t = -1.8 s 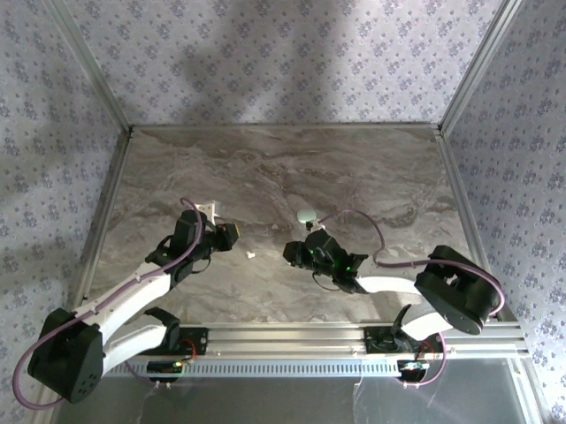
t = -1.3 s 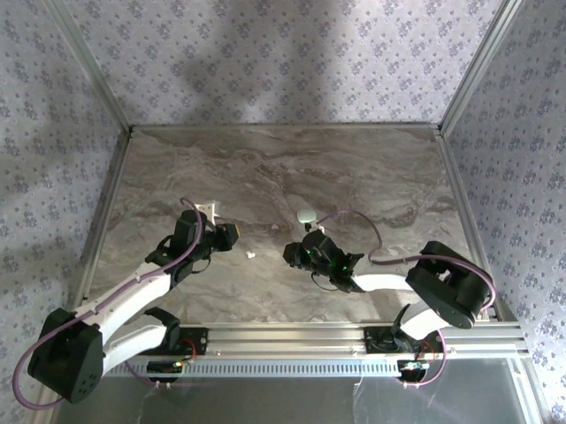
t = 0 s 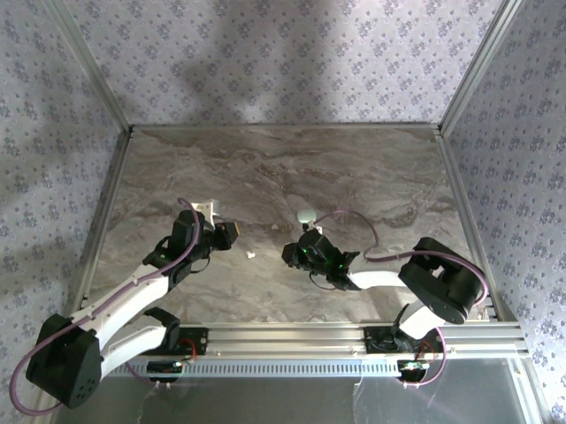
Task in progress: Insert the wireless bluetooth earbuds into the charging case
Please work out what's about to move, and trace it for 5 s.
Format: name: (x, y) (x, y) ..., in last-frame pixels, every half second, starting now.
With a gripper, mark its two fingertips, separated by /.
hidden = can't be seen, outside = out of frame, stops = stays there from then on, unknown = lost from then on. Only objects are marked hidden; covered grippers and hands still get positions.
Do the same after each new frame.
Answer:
robot's left gripper: (234, 227)/(236, 227) (233, 227)/(236, 227) (231, 227)/(237, 226) (218, 229)/(225, 226) stops
robot's right gripper: (284, 251)/(289, 252) (285, 250)/(291, 252) (279, 248)/(289, 249) (254, 249)/(269, 247) (250, 258)/(268, 253) (254, 263)/(274, 256) (255, 266)/(274, 260) (257, 268)/(276, 262) (259, 273)/(278, 265) (261, 273)/(283, 265) (263, 281)/(284, 273)

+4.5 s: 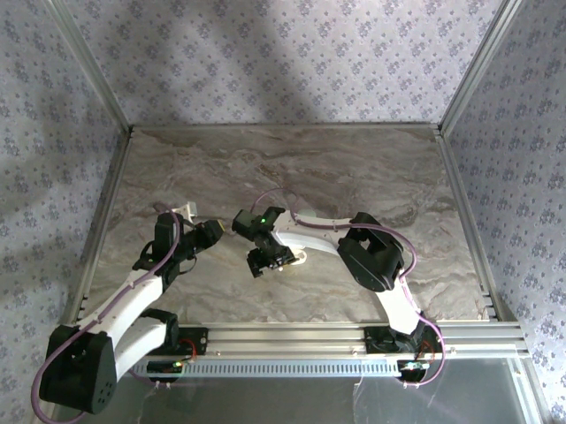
robot's right gripper: (261, 273)/(282, 265) (263, 281)/(283, 272) (256, 281)/(277, 275) (260, 268)/(277, 264) (274, 260)/(284, 259) (273, 262)/(282, 261) (273, 264)/(281, 263) (274, 262)/(280, 262) (283, 254)/(289, 253) (291, 251)/(297, 251) (291, 251)/(297, 250)

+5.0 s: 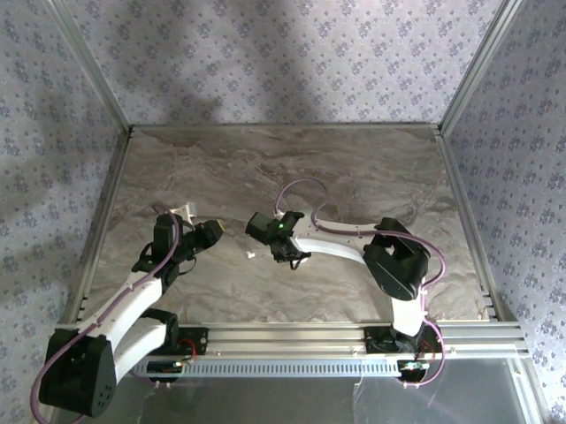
robot's left gripper: (215, 228)/(221, 225) (215, 228)/(221, 225) (215, 228)/(221, 225) (215, 229)/(221, 226) (215, 229)/(221, 226) (214, 228)/(221, 224) (210, 232)/(220, 225) (191, 233)/(200, 222) (190, 260)/(202, 243) (192, 270)/(205, 252) (192, 271)/(205, 253)
robot's right gripper: (291, 251)/(297, 250) (292, 252)/(298, 251) (292, 252)/(298, 251) (290, 252)/(300, 251) (286, 249)/(296, 248) (279, 245)/(293, 244) (254, 245)/(266, 241) (244, 250)/(255, 245) (241, 252)/(251, 246) (241, 254)/(249, 248) (243, 257)/(250, 252)

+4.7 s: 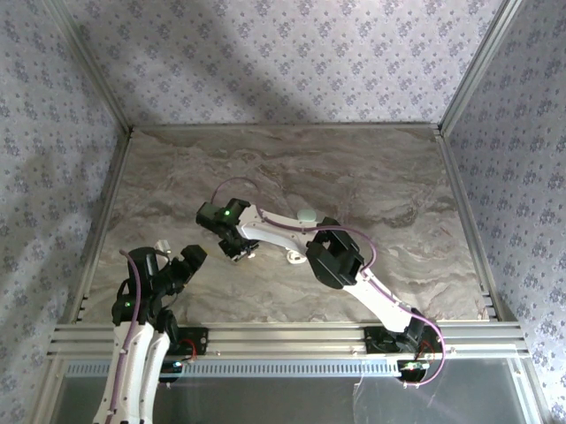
robot's left gripper: (192, 271)/(205, 253) (192, 271)/(205, 253) (192, 270)/(204, 252) (193, 270)/(206, 252) (211, 267)/(227, 254) (231, 261)/(250, 253) (236, 254)/(256, 247) stops
robot's right gripper: (241, 254)/(248, 249) (243, 258)/(250, 253) (245, 259)/(252, 254) (248, 257)/(253, 254) (266, 248)/(272, 246) (293, 251)/(298, 250) stops

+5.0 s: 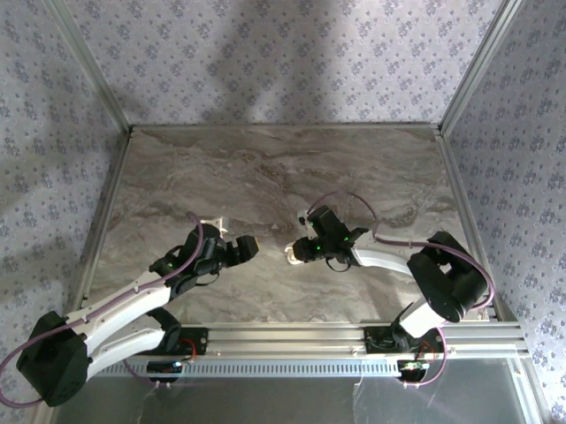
white charging case: (296, 253) (296, 253) (300, 253) (302, 254) (302, 254) (302, 254) (302, 254) (303, 255) (303, 256) (299, 251) (292, 240)
robot's left gripper: (236, 251)/(256, 244) (236, 250)/(256, 243) (236, 250)/(255, 243) (235, 250)/(254, 243) (236, 251)/(256, 244) (259, 257)/(272, 255) (274, 257)/(282, 255) (275, 256)/(283, 255) (263, 248)/(277, 246) (241, 249)/(265, 245) (236, 249)/(261, 244)
robot's right gripper: (296, 251)/(301, 250) (294, 252)/(302, 250) (298, 253)/(307, 251) (300, 253)/(310, 251) (304, 249)/(312, 247) (314, 235)/(321, 234) (304, 232)/(312, 231) (301, 247)/(308, 245) (295, 249)/(319, 245) (295, 259)/(318, 254) (290, 250)/(307, 247)

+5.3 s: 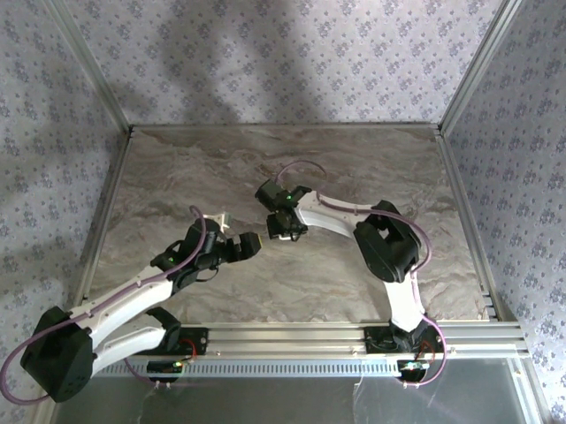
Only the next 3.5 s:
white charging case: (287, 234) (280, 223) stops
robot's left gripper: (233, 247)/(258, 241) (232, 247)/(256, 241) (232, 245)/(256, 240) (232, 233)/(256, 229) (189, 215)/(218, 207) (158, 218)/(189, 211) (157, 218)/(188, 213) (156, 207)/(186, 202)
robot's right gripper: (277, 233)/(294, 230) (271, 222)/(290, 220) (273, 222)/(296, 220) (286, 228)/(315, 225) (363, 216)/(394, 223) (399, 221)/(431, 233) (396, 213)/(426, 223) (379, 202)/(411, 204)

